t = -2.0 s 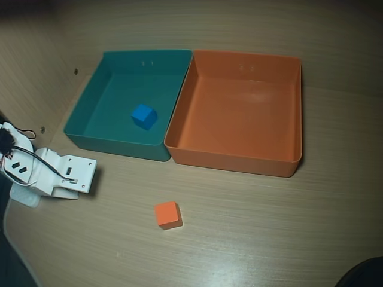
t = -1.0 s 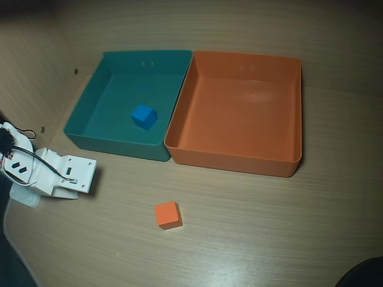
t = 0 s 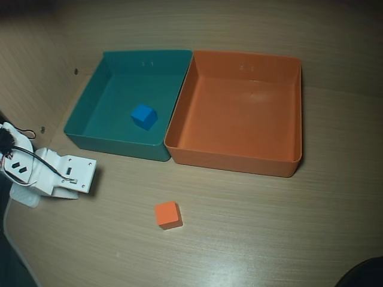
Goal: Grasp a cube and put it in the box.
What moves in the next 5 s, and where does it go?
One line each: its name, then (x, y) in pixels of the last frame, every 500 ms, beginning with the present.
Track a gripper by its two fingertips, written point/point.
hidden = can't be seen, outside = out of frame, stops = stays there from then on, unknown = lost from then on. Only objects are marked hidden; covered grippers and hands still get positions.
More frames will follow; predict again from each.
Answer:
gripper: (79, 200)/(79, 200) (79, 200)/(79, 200) (79, 200)/(79, 200) (74, 196)/(74, 196) (74, 185)/(74, 184) (102, 181)/(120, 138) (142, 193)/(147, 148) (168, 227)/(169, 180) (179, 233)/(177, 191) (180, 231)/(177, 191) (182, 232)/(181, 214)

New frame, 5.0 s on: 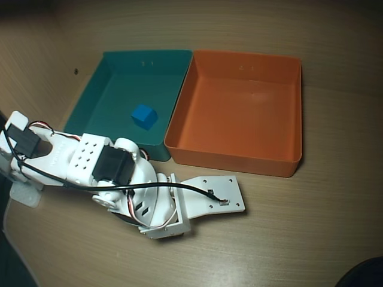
orange cube: hidden hidden (166, 191) (176, 131) (198, 94) (208, 114) (208, 116) (212, 117) (216, 117) stops
gripper: (182, 232)/(181, 214) (183, 232)/(182, 213) (180, 205)/(181, 183) (189, 140)/(185, 123) (220, 97)/(215, 81) (226, 115)/(220, 102) (224, 118)/(218, 105) (223, 116)/(209, 88) (224, 119)/(211, 91) (227, 108)/(221, 96) (228, 114)/(228, 113)

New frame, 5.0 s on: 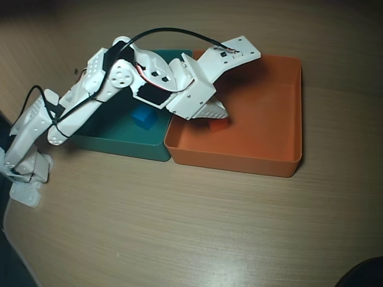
gripper: (228, 114)/(228, 113) (225, 114)/(225, 114) (145, 166)/(145, 166) (81, 190)/(81, 190) (84, 202)/(84, 202) (80, 203)/(80, 203) stops

